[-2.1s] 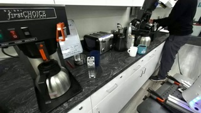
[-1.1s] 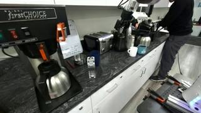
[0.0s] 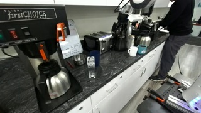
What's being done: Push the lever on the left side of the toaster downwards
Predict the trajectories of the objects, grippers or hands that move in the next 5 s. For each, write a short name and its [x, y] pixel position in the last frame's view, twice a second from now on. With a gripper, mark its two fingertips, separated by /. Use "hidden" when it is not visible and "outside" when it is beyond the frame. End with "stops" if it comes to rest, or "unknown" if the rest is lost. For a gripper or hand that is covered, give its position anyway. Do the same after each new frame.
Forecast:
gripper: [120, 34]/[114, 36] [116, 36]/[110, 38] [111, 37]/[108, 38] [107, 38]/[107, 38] [105, 38]/[105, 38] [103, 39]/[103, 39] [103, 40]/[103, 40] [104, 41]/[104, 41] [104, 42]/[104, 42] [104, 42]/[104, 42] [104, 43]/[104, 43]

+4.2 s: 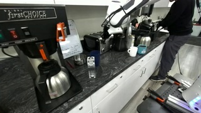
gripper: [104, 42]/[104, 42] [104, 43]/[104, 43] [104, 44]/[104, 44] [104, 46]/[104, 46] [104, 46]/[104, 46] [104, 46]/[104, 46] [104, 47]/[104, 47] [104, 46]/[104, 46] [104, 46]/[104, 46] [103, 46]/[103, 46] [103, 45]/[103, 45]

